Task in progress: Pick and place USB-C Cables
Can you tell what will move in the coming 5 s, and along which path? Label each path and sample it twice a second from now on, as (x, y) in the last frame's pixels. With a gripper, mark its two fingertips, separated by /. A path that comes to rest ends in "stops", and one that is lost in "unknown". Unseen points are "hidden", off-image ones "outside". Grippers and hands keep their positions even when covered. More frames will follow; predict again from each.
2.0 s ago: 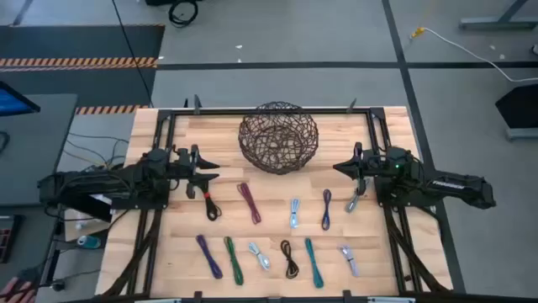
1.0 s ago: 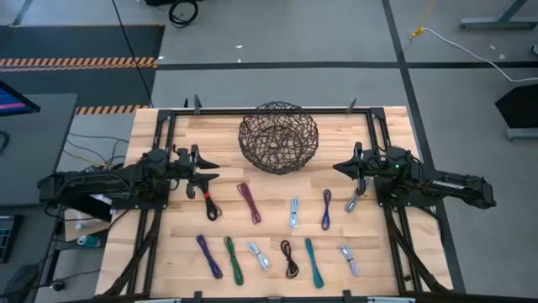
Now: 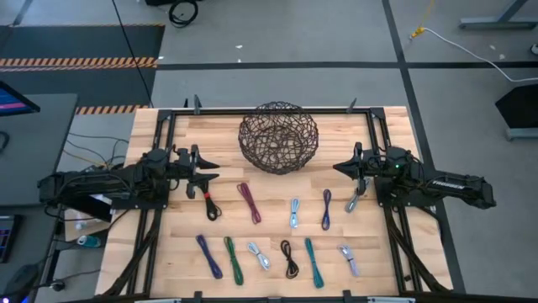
robot's left gripper: (220, 167)/(219, 174) (220, 166)/(219, 174) (219, 162)/(219, 168) (219, 159)/(219, 164) (206, 140)/(205, 147) (201, 118)/(203, 131) (194, 134)/(200, 144) (190, 163)/(200, 168) (202, 190)/(212, 190) (197, 189)/(208, 188) (195, 190)/(206, 189)
robot's right gripper: (333, 166)/(333, 166) (333, 166)/(333, 166) (333, 165)/(333, 164) (350, 136)/(350, 135) (362, 133)/(361, 132) (378, 120)/(377, 117) (372, 97)/(374, 90) (356, 95)/(360, 88) (354, 97)/(358, 89) stops

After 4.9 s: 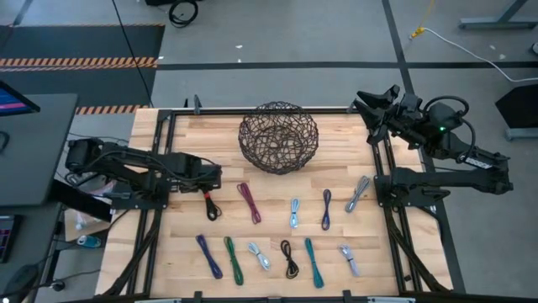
black cable with red tie: (207, 197) (208, 197) (208, 194) (224, 169) (247, 128) (267, 136) (278, 143) (275, 149) (274, 154) stops
robot's left gripper: (196, 189)/(207, 188) (199, 189)/(210, 189) (210, 185)/(210, 185) (228, 158)/(228, 158) (249, 111)/(249, 111) (283, 125)/(283, 125) (280, 143)/(280, 143) (276, 150)/(276, 150) (277, 153)/(277, 153) (280, 148)/(280, 152) (275, 123)/(276, 129)
robot's right gripper: (353, 101)/(356, 92) (353, 101)/(356, 92) (353, 101)/(356, 92) (353, 101)/(356, 92) (353, 101)/(356, 92) (353, 101)/(356, 92) (353, 100)/(356, 92) (353, 100)/(356, 92) (353, 100)/(356, 92) (353, 100)/(356, 92) (341, 121)/(344, 114)

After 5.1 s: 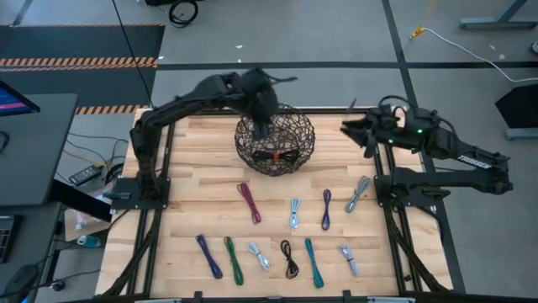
navy blue cable: (326, 210) (326, 210) (326, 210) (326, 210) (326, 210) (326, 210) (326, 210) (327, 210) (327, 210) (324, 195) (315, 156)
robot's left gripper: (270, 116)/(272, 122) (253, 97)/(256, 103) (250, 100)/(253, 107) (250, 100)/(253, 106) (250, 99)/(253, 106) (250, 99)/(253, 106) (251, 100)/(254, 107) (250, 100)/(253, 107) (249, 101)/(252, 108) (246, 104)/(249, 111) (248, 108)/(250, 115)
robot's right gripper: (339, 130)/(340, 124) (322, 168)/(323, 164) (327, 201)/(330, 196) (327, 200)/(333, 196) (317, 205)/(324, 201) (327, 202)/(334, 199) (325, 202)/(334, 198) (318, 201)/(330, 197) (327, 199)/(328, 199) (301, 195)/(301, 194) (296, 149)/(296, 148)

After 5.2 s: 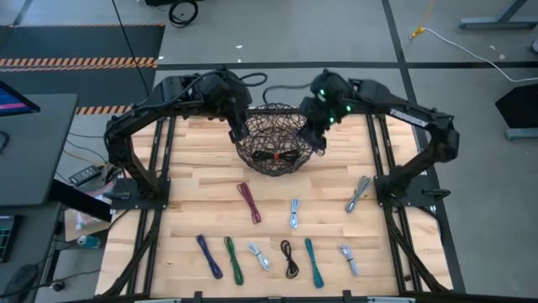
navy blue cable: (312, 141) (299, 147) (286, 154) (276, 162) stops
robot's right gripper: (297, 136)/(297, 135) (277, 145)/(277, 144) (275, 156)/(275, 155) (274, 157)/(273, 152) (287, 148)/(286, 143) (326, 161)/(331, 157) (350, 195)/(357, 194) (347, 209)/(354, 210) (352, 203)/(358, 205) stops

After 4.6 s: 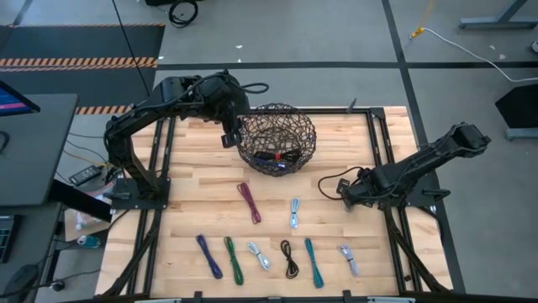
black cable with red tie: (277, 156) (277, 156) (277, 156) (277, 156) (277, 156) (277, 156) (277, 156) (279, 158) (284, 162) (288, 166) (289, 165)
navy blue cable: (273, 164) (273, 164) (273, 164) (273, 164) (273, 164) (273, 164) (273, 164) (275, 166) (280, 169) (284, 173) (285, 173)
gray cable: (357, 194) (357, 194) (357, 194) (356, 194) (335, 166) (313, 138) (291, 134) (281, 145) (287, 155) (292, 162) (287, 157)
dark wire basket: (277, 140) (277, 140) (277, 140) (277, 140) (277, 140) (277, 140) (277, 140) (278, 141) (283, 145) (287, 148) (287, 149)
robot's right gripper: (351, 199)/(357, 202) (350, 199)/(357, 202) (347, 200)/(356, 203) (350, 201)/(351, 201) (322, 174)/(323, 174) (308, 133)/(309, 133) (289, 136)/(289, 136) (289, 159)/(289, 159) (293, 161)/(293, 160) (302, 167)/(302, 166) (291, 156)/(291, 156)

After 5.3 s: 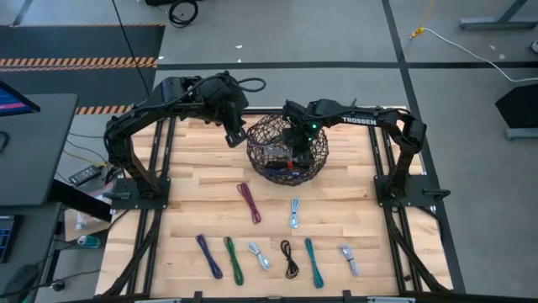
robot's left gripper: (242, 116)/(245, 122) (242, 117)/(245, 123) (230, 125)/(234, 131) (233, 154)/(236, 160) (238, 183)/(243, 187) (247, 193)/(250, 200) (252, 195)/(246, 202) (249, 200)/(243, 206) (255, 196)/(248, 204) (255, 197)/(248, 204) (247, 201)/(246, 203)
robot's right gripper: (292, 157)/(292, 156) (289, 154)/(289, 149) (298, 138)/(298, 132) (318, 111)/(319, 104) (334, 104)/(334, 97) (331, 107)/(331, 99) (329, 107)/(330, 99) (327, 103)/(328, 96) stops

